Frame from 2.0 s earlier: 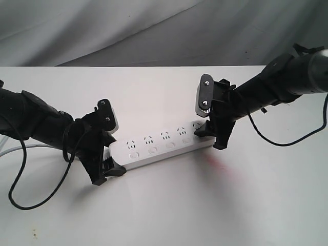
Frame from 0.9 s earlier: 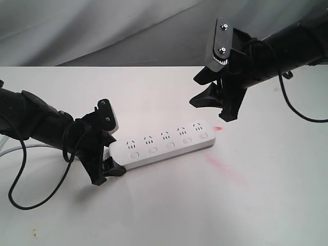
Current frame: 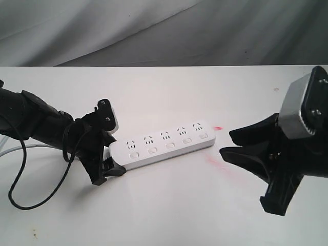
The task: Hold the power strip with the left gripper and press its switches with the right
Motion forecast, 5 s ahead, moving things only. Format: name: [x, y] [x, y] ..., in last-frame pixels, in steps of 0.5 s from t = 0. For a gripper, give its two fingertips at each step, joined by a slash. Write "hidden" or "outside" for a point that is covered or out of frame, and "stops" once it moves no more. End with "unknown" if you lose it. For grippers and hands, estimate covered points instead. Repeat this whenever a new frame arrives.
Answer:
robot's right gripper: [222, 156]/[231, 136] [236, 140]/[236, 140] [275, 101]/[275, 101] outside outside outside outside outside outside outside outside

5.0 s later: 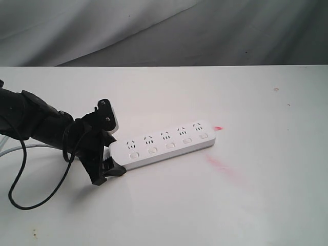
robot's left gripper: [108, 143]/[117, 166] [105, 137]/[118, 168] [41, 52]/[76, 82] outside/[22, 49] outside/[12, 24] outside outside outside outside outside outside

